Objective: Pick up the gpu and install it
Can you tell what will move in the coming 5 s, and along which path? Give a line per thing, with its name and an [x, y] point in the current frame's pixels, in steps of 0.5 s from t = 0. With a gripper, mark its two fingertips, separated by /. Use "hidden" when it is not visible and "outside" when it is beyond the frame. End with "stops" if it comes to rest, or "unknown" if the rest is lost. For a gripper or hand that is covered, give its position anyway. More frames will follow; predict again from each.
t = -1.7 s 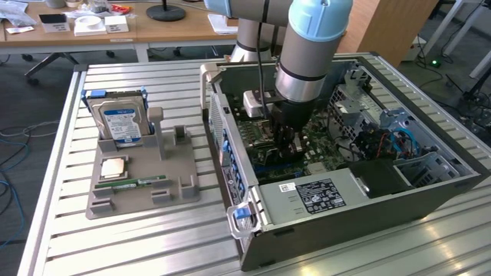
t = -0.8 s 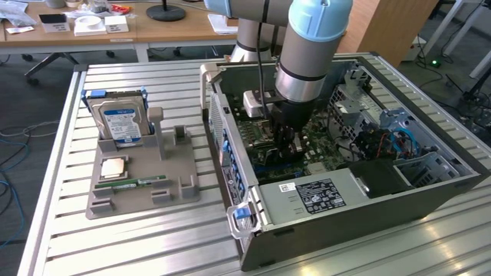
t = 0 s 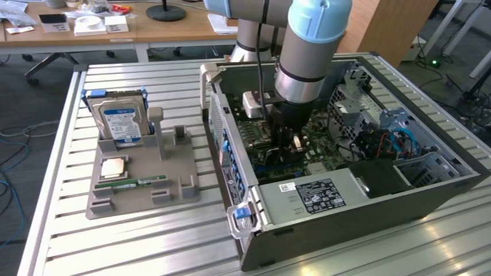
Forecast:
gripper: [274, 149]/[279, 161] [273, 146]/[280, 163] [274, 145]/[281, 162] [274, 142]/[282, 159] [275, 139]/[283, 156] [276, 135]/[284, 153] [277, 132]/[285, 150] [278, 129]/[286, 147] [279, 126]/[287, 144] [280, 123]/[288, 140] [281, 119]/[289, 136]

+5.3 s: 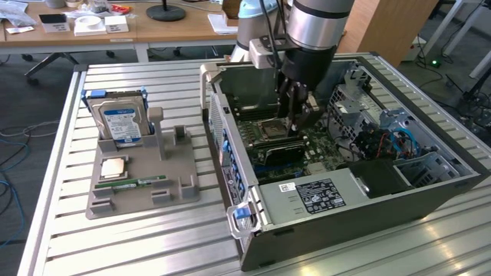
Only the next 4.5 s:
gripper: [281, 117]/[290, 134] [282, 114]/[291, 131] [283, 112]/[292, 129] [283, 111]/[292, 128] [283, 111]/[292, 128] [283, 111]/[292, 128] [284, 114]/[291, 126] [286, 118]/[289, 123] [287, 120]/[287, 120] [286, 124]/[286, 124]

